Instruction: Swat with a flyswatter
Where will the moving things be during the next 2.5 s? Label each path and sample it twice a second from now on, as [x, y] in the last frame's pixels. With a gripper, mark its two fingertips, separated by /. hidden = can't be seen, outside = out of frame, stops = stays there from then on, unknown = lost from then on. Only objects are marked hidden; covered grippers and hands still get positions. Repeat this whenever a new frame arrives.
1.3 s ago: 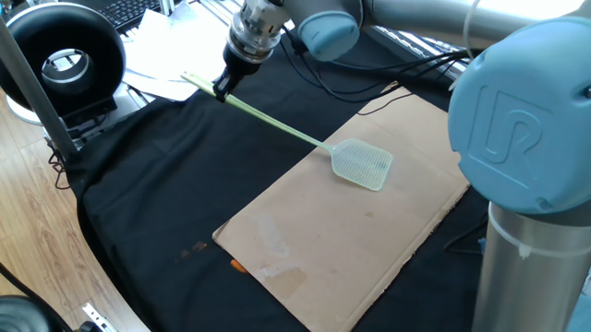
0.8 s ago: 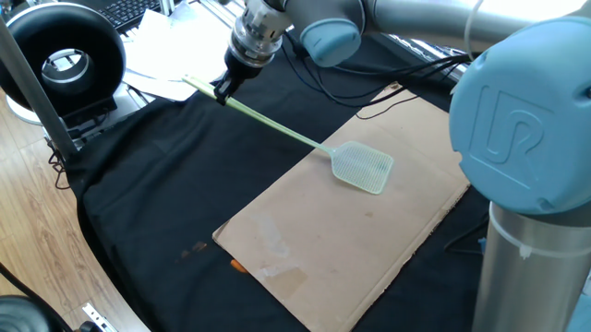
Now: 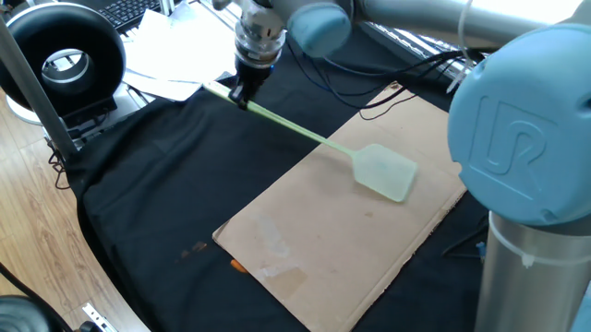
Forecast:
light green flyswatter: [335, 146] [356, 148] [358, 160] [353, 172] [350, 177] [347, 182]
gripper: [245, 106]/[246, 105] [267, 106]/[267, 106] [272, 110]/[273, 109] [273, 109]/[280, 105] [265, 109]/[280, 99] [272, 103]/[284, 96]

